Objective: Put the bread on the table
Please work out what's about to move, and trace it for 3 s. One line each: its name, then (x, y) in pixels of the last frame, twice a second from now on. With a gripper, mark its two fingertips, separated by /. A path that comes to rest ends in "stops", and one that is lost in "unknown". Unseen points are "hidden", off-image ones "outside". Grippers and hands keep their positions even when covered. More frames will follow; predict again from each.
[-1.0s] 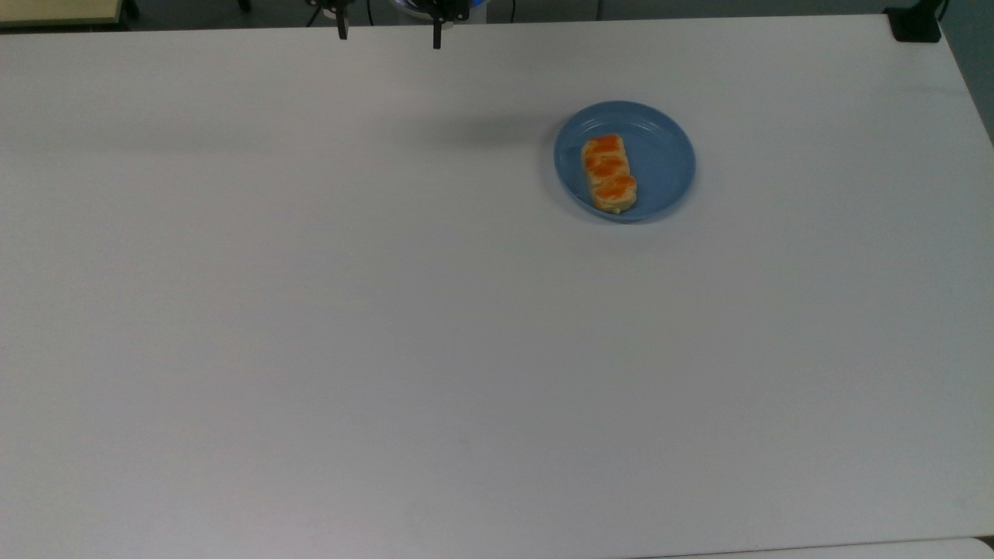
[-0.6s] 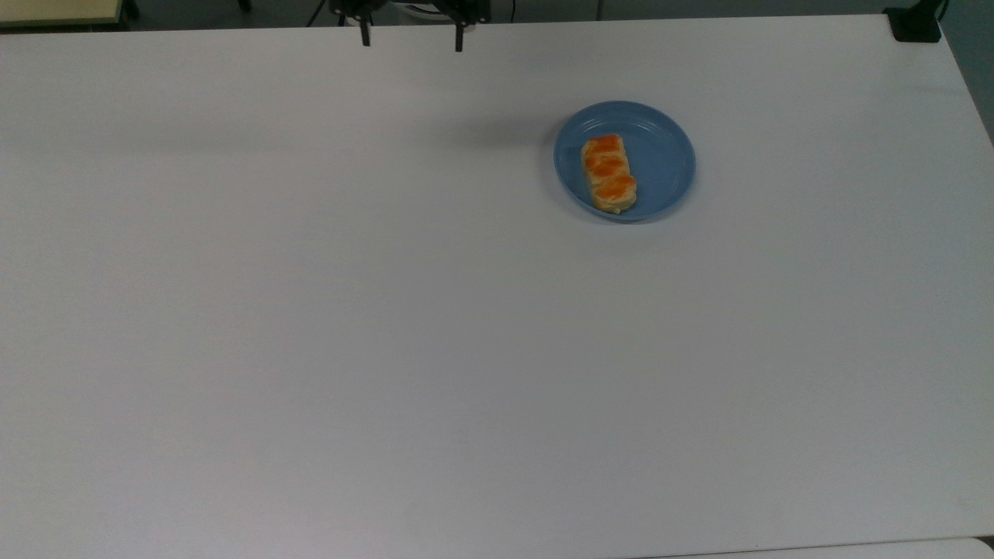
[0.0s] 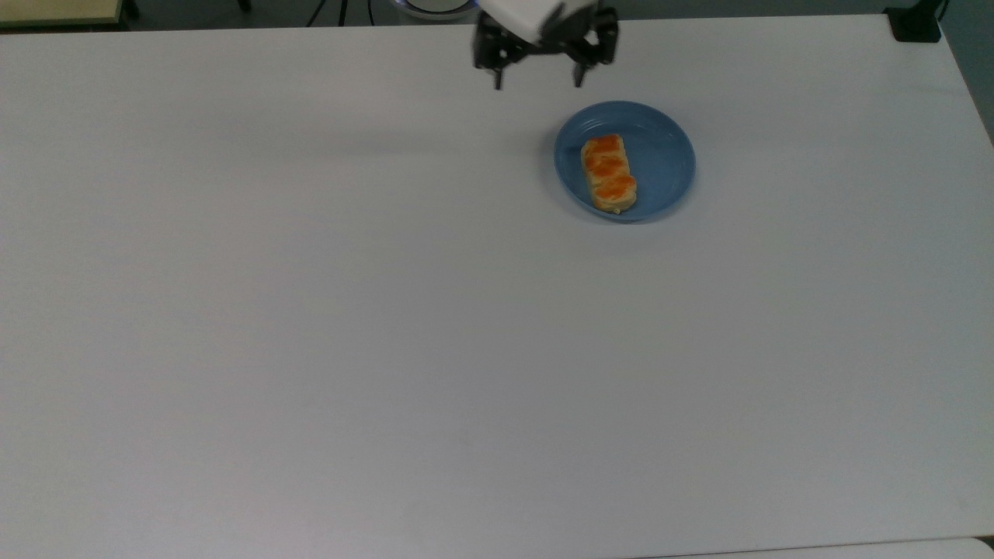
toasted bread: (609, 172) (609, 172) (611, 172) (617, 172) (581, 193) (576, 286) (576, 291)
robot gripper: (499, 88)/(578, 87) (577, 160)/(642, 159) (593, 167)/(628, 164) (603, 162)/(631, 159) (567, 181)/(595, 177) (558, 273)/(589, 271) (515, 263)/(589, 261)

